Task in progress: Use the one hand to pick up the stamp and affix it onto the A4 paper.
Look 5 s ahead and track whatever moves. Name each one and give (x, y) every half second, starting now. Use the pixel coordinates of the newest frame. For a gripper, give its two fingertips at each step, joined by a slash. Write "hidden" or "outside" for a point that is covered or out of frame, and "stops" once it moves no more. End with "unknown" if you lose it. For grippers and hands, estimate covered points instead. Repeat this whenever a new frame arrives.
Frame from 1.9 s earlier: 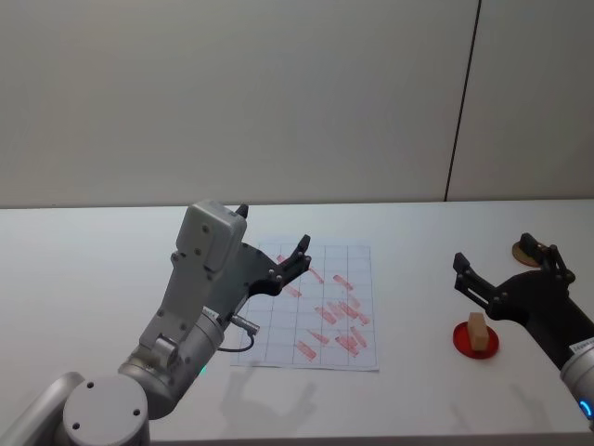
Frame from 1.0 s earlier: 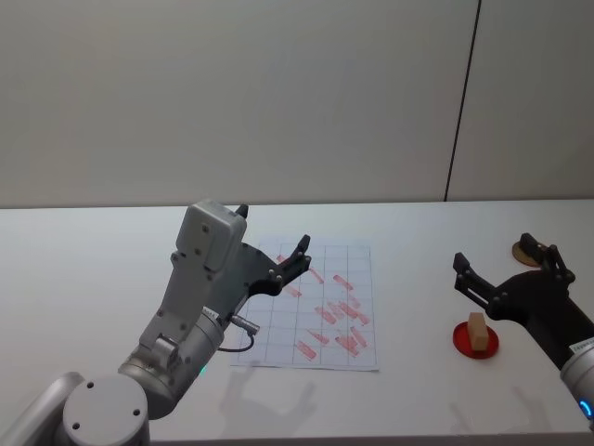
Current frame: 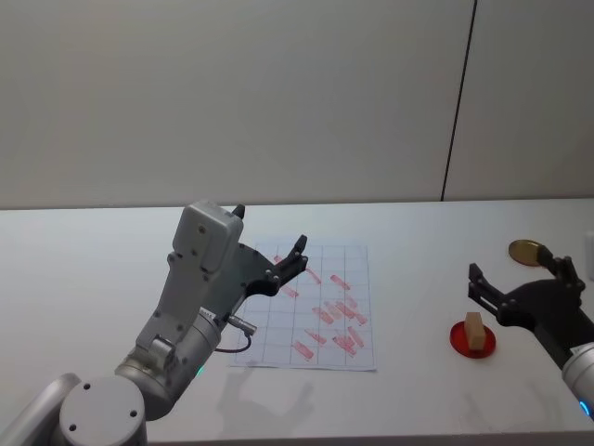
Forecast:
wooden block stamp: (475, 332) (475, 332) (476, 332) (477, 332) (478, 332) (477, 331) (478, 331) (484, 333) (484, 334) (484, 306) (455, 270)
robot's right gripper: (474, 273)/(537, 255) (487, 297)/(549, 285) (480, 307)/(540, 301) (462, 314)/(518, 310) (447, 321)/(501, 316) (451, 329)/(483, 326) (465, 329)/(478, 328) (472, 335)/(484, 334) (474, 338)/(486, 338) (474, 305)/(487, 305) (457, 252)/(470, 251)

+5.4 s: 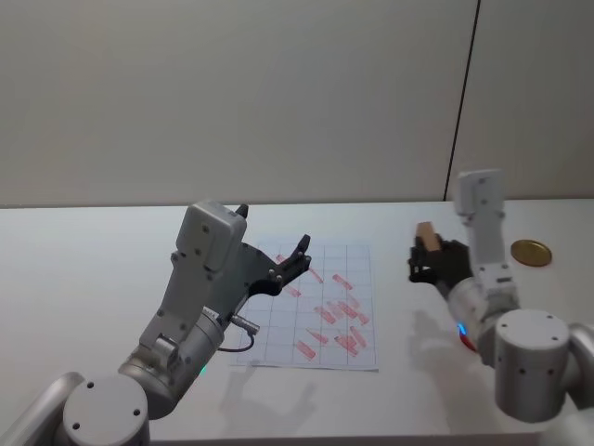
wooden block stamp: (431, 242) (389, 257) (361, 272) (358, 285) (360, 294) (360, 300) (359, 302) (359, 303) (363, 303) (368, 298) (366, 264)
robot's right gripper: (416, 243)/(429, 241) (366, 257)/(378, 253) (346, 276)/(356, 271) (344, 290)/(355, 285) (349, 300)/(359, 296) (348, 306)/(359, 302) (348, 309)/(359, 306) (352, 309)/(362, 307) (355, 306)/(366, 304) (358, 304)/(368, 302) (354, 268)/(365, 266)

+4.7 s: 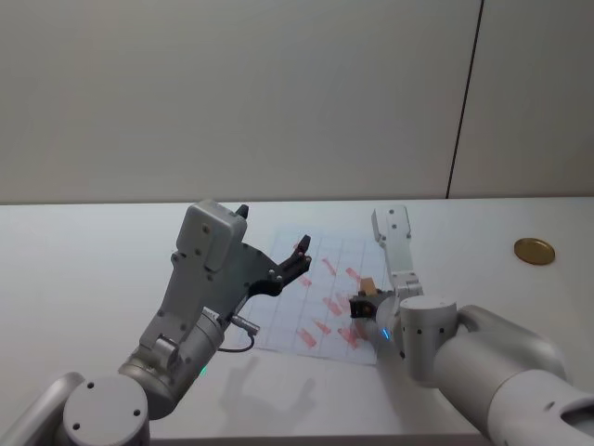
wooden block stamp: (369, 295) (364, 244) (384, 202) (443, 225) (485, 266) (500, 306) (496, 320) (491, 322) (493, 327) stops
robot's right gripper: (358, 295)/(369, 293) (351, 245)/(362, 243) (367, 200)/(379, 199) (431, 217)/(443, 216) (478, 270)/(491, 268) (490, 310)/(503, 308) (485, 322)/(498, 320) (478, 322)/(490, 320) (464, 323)/(494, 318) (458, 302)/(512, 294) (483, 277)/(540, 271)

